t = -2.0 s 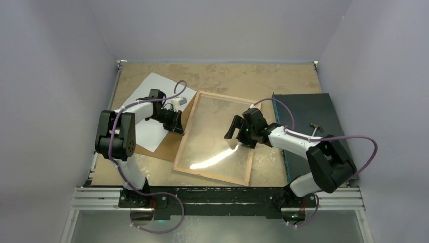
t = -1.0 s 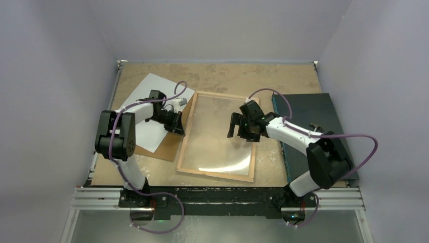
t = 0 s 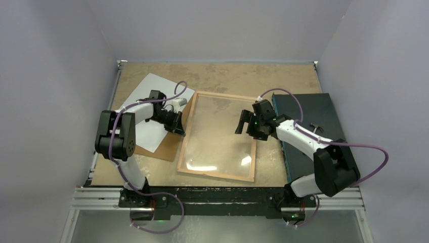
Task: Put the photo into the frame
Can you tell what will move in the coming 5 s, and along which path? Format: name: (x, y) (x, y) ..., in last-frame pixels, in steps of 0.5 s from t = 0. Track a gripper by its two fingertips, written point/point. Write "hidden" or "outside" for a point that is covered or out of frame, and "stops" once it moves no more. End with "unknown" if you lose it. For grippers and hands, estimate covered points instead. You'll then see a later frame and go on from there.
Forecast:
clear plastic pane: (221, 136) (221, 136) (221, 136) (221, 136) (221, 136) (220, 135) (220, 134) (219, 132) (218, 130) (217, 129) (218, 126)
robot's right gripper: (236, 132)/(253, 137) (235, 133)/(252, 137) (234, 134)/(252, 137) (234, 134)/(252, 138) (233, 133)/(251, 137) (231, 123)/(247, 126) (232, 120)/(240, 122) (227, 121)/(229, 121) (224, 121)/(224, 121) stops

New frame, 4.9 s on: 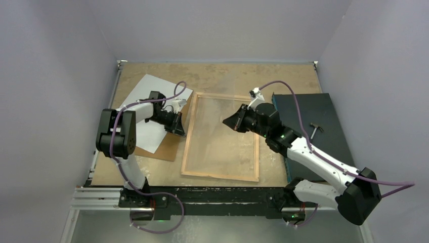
wooden picture frame: (225, 137) (227, 134) (230, 132) (228, 134) (227, 135) (230, 131) (234, 125) (235, 122) (235, 119) (230, 122) (226, 126)
clear plastic pane: (218, 127) (218, 123) (218, 120) (219, 122) (221, 125) (225, 124) (229, 122) (229, 119) (228, 117) (225, 120) (223, 123)
robot's left gripper: (186, 135)/(186, 135) (179, 117)/(179, 118) (182, 123)/(182, 123) (196, 122)/(198, 123) (194, 122)/(195, 123) (197, 121)/(198, 122) (195, 122)/(196, 122) (178, 84)/(181, 87) (190, 126)/(191, 129) (195, 128)/(201, 133) (188, 128)/(195, 133)
robot's right gripper: (224, 120)/(224, 120) (228, 107)/(228, 107) (228, 114)/(228, 114) (229, 119)/(229, 119) (231, 120)/(231, 120) (244, 124)/(244, 124) (248, 119)/(248, 119) (238, 106)/(238, 106) (245, 113)/(245, 113) (241, 121)/(241, 121) (239, 120)/(239, 120)

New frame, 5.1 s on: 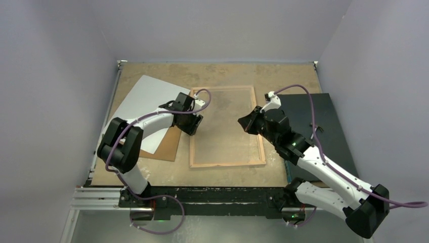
wooden picture frame: (225, 126) (226, 132) (226, 139) stops
clear plastic pane: (223, 124) (223, 124) (223, 123) (216, 112) (207, 119) (205, 122) (205, 125) (206, 130) (209, 134) (211, 137) (213, 139)
robot's left gripper: (188, 128)/(195, 133) (194, 129)/(196, 130) (191, 129)/(194, 132) (167, 62)/(175, 83) (183, 77)/(181, 102) (178, 98)/(176, 118) (170, 89)/(174, 111) (175, 98)/(176, 115) (178, 109)/(178, 122) (181, 114)/(181, 128) (178, 116)/(177, 131)
robot's right gripper: (239, 119)/(239, 119) (240, 119)/(240, 119) (248, 106)/(248, 106) (225, 99)/(225, 99) (196, 112)/(196, 112) (202, 111)/(202, 111) (205, 109)/(205, 109) (204, 118)/(204, 118) (207, 119)/(207, 118) (213, 128)/(213, 128) (205, 126)/(205, 126)

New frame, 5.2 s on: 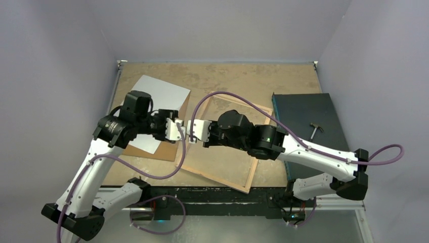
robot's left gripper: (179, 118)/(178, 131) (174, 141)/(168, 156) (175, 146)/(167, 160) (177, 140)/(171, 153) (179, 140)/(173, 151) (179, 138)/(178, 141) (180, 137)/(180, 138) (177, 137)/(176, 137) (174, 145)/(173, 146) (176, 139)/(174, 144) (180, 133)/(178, 137)
robot's right gripper: (203, 128)/(203, 127) (211, 118)/(221, 104) (210, 121)/(222, 111) (213, 117)/(224, 112) (211, 119)/(221, 115) (210, 119)/(219, 116) (210, 110)/(220, 105) (216, 105)/(227, 100) (218, 105)/(230, 102) (215, 112)/(225, 109) (213, 115)/(222, 113)

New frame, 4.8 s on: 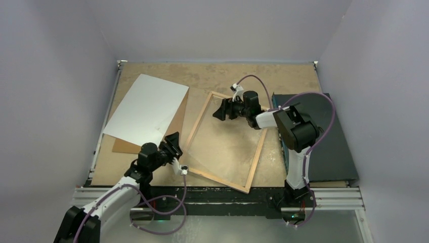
clear plastic pane: (217, 136) (218, 136) (219, 131) (221, 123) (225, 119) (225, 111) (223, 114) (221, 117) (220, 114) (220, 111) (217, 103)
robot's left gripper: (179, 133)/(177, 138) (179, 136)/(179, 136) (179, 121)/(179, 121) (179, 119)/(179, 120) (178, 113)/(178, 114) (170, 106)/(170, 107) (169, 106)/(169, 107) (168, 106)/(168, 107) (167, 106)/(168, 107) (167, 107)/(167, 108) (169, 93)/(173, 114)
robot's right gripper: (213, 115)/(222, 112) (212, 116)/(222, 113) (218, 104)/(229, 100) (240, 96)/(254, 88) (261, 99)/(276, 93) (263, 100)/(277, 93) (250, 114)/(257, 106) (241, 121)/(244, 116) (237, 116)/(242, 102) (233, 115)/(236, 103) (231, 104)/(231, 104)

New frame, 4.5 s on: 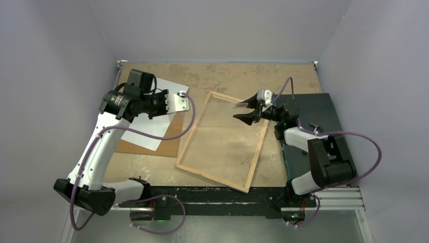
clear plastic pane: (220, 111) (217, 103) (214, 95) (209, 92) (212, 92) (213, 92) (206, 90) (201, 88) (200, 86) (198, 83) (205, 81)
robot's left gripper: (167, 107)/(167, 108) (170, 91)/(174, 112) (185, 74)/(189, 97) (191, 91)/(191, 92) (186, 97)/(186, 98) (177, 87)/(177, 88) (174, 80)/(174, 81) (176, 81)/(176, 83) (175, 79)/(176, 80) (172, 69)/(173, 70) (165, 57)/(176, 69)
robot's right gripper: (233, 115)/(235, 104) (232, 102)/(232, 102) (225, 93)/(225, 93) (215, 96)/(215, 96) (215, 108)/(223, 84) (240, 108)/(251, 91) (225, 110)/(230, 102) (221, 91)/(225, 80) (218, 84)/(221, 70) (224, 85)/(224, 84) (236, 81)/(236, 81)

